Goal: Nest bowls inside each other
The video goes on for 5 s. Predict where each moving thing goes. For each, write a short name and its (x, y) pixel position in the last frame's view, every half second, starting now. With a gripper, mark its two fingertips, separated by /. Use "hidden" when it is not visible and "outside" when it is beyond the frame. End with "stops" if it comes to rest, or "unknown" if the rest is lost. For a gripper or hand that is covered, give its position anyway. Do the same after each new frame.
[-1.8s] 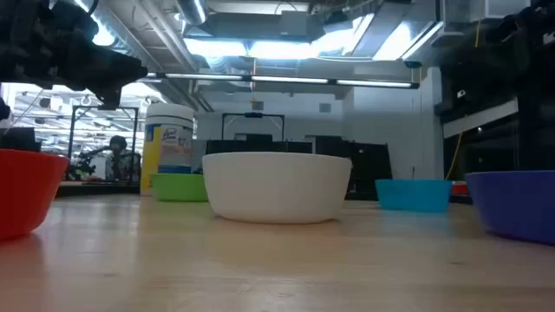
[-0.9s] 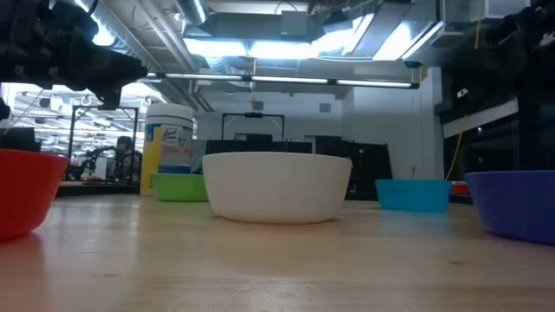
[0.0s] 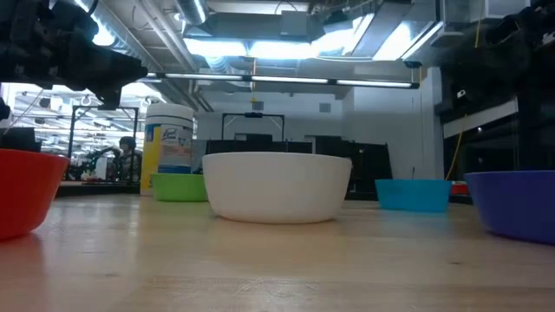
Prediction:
light blue bowl: (414, 195) (414, 195) (414, 195) (414, 195) (414, 195) (414, 195) (414, 195) (414, 195) (414, 195) (414, 195) (400, 187)
robot's left gripper: (146, 73)/(140, 67) (147, 66)/(141, 59) (142, 75)/(135, 68) (146, 80)/(141, 74) (156, 102)/(155, 100) (161, 99)/(160, 98) (175, 115)/(174, 113) (187, 122)/(185, 121) (192, 134)/(191, 134) (201, 141)/(199, 141) (201, 141)/(199, 141)
robot's right gripper: (458, 51)/(444, 64) (459, 50)/(443, 64) (441, 63)/(432, 72) (430, 54)/(427, 65) (438, 31)/(438, 40) (425, 69)/(429, 78) (388, 136)/(390, 133) (410, 139)/(410, 136) (414, 159)/(417, 157) (418, 178)/(420, 176) (413, 180)/(417, 178)

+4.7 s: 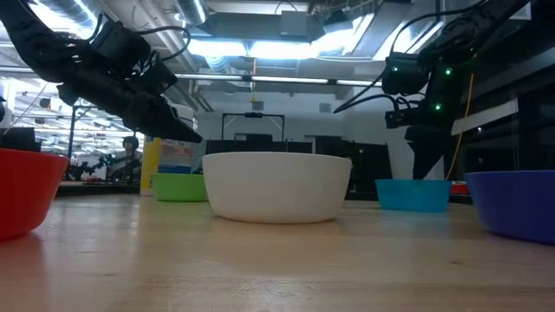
light blue bowl: (414, 195) (392, 182) (370, 170) (347, 156) (320, 138) (293, 120) (293, 128) (293, 136) (290, 172) hidden hidden
robot's left gripper: (201, 141)/(199, 141) (201, 141)/(199, 141) (200, 141)/(199, 142) (200, 142)/(199, 142) (202, 138)/(201, 138) (205, 132)/(203, 132) (207, 128)/(206, 128) stops
robot's right gripper: (420, 181)/(423, 178) (413, 189)/(417, 187) (390, 189)/(391, 189) (338, 134)/(338, 134) (311, 101)/(311, 101) (287, 134)/(287, 134) (287, 144)/(287, 144) (286, 155)/(286, 155) (280, 144)/(281, 153) (303, 138)/(303, 151) (357, 113)/(356, 124)

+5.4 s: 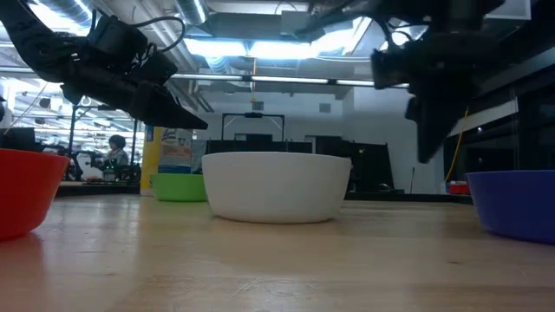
white bowl: (277, 187) (277, 187) (277, 187) (277, 187) (277, 187) (277, 187) (262, 187) stops
purple bowl: (534, 206) (534, 206) (534, 206) (534, 206) (534, 206) (450, 176) (364, 88) (322, 88) (290, 112) (279, 117) (274, 117)
robot's right gripper: (434, 153)/(430, 160) (475, 141)/(469, 152) (494, 134)/(487, 150) (492, 163)/(485, 172) (497, 190)/(488, 197) (426, 181)/(426, 182) (347, 87)/(347, 87) (315, 103)/(315, 103) (286, 119)/(286, 119) (276, 125)/(276, 125) (268, 128)/(268, 128)

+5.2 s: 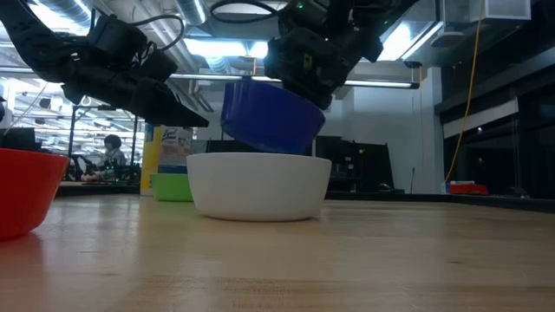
purple bowl: (271, 117) (261, 148) (254, 166) hidden hidden hidden hidden hidden hidden hidden hidden
green bowl: (184, 187) (184, 187) (184, 187) (184, 187) (184, 187) (184, 187) (184, 187) (182, 187) (175, 187) (201, 159) (227, 131)
robot's left gripper: (208, 125)/(207, 124) (208, 125)/(207, 124) (208, 125)/(207, 124) (208, 125)/(206, 124) (212, 89)/(207, 84) (192, 126)/(188, 124) (173, 146)/(171, 145) (169, 174)/(167, 174) (168, 184)/(167, 184) (204, 135)/(204, 135) (226, 84)/(226, 84)
robot's right gripper: (268, 130)/(268, 130) (268, 130)/(268, 130) (264, 119)/(266, 134) (282, 46)/(283, 61) (338, 26)/(343, 35) (347, 66)/(352, 71) (347, 85)/(353, 89) (349, 88)/(354, 93) (349, 88)/(354, 93) (353, 97)/(358, 99) (372, 115)/(377, 119)

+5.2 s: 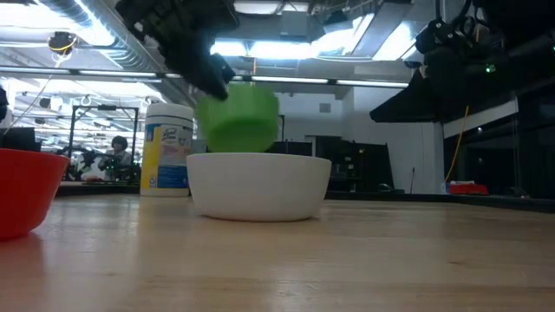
white bowl: (258, 186) (282, 181) (293, 188) (293, 188) (293, 188) (291, 188) (286, 188) (281, 187) stops
green bowl: (238, 120) (254, 125) (260, 97) (268, 74) (276, 93) (281, 116) (282, 146) (283, 176) (279, 177) stops
robot's left gripper: (223, 99)/(223, 99) (227, 120)/(227, 120) (234, 68)/(234, 68) (233, 44)/(233, 44) (226, 56)/(226, 56) (235, 91)/(235, 91) (242, 114)/(240, 113) (257, 113)/(238, 106) (228, 124)/(210, 116) (158, 152)/(138, 143) (104, 125)/(75, 107)
robot's right gripper: (372, 114)/(376, 117) (373, 108)/(377, 112) (386, 103)/(388, 108) (391, 102)/(392, 107) (392, 97)/(392, 104) (392, 95)/(392, 102) (392, 95)/(392, 102) (393, 96)/(392, 103) (394, 96)/(393, 104) (395, 107)/(394, 114) (393, 104)/(393, 113)

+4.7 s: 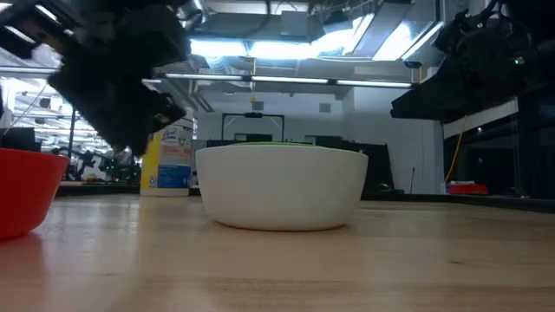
red bowl: (9, 193) (9, 193) (9, 193) (9, 193) (10, 193) (2, 183) (72, 85) (170, 96) (211, 112) (249, 107) (265, 109)
robot's left gripper: (136, 153)/(115, 143) (82, 133)/(47, 115) (56, 172)/(18, 159) (54, 179)/(15, 166) (46, 189)/(11, 178) (31, 183)/(28, 182) (127, 105)/(126, 105) (207, 97)/(207, 97) (240, 112)/(240, 112) (278, 106)/(278, 106) (292, 115)/(292, 115)
robot's right gripper: (394, 103)/(393, 112) (388, 107)/(388, 116) (378, 108)/(378, 119) (378, 106)/(377, 116) (378, 106)/(377, 116) (378, 106)/(377, 116) (378, 106)/(377, 115) (378, 105)/(377, 115) (378, 105)/(377, 115) (379, 108)/(377, 118) (376, 110)/(375, 120)

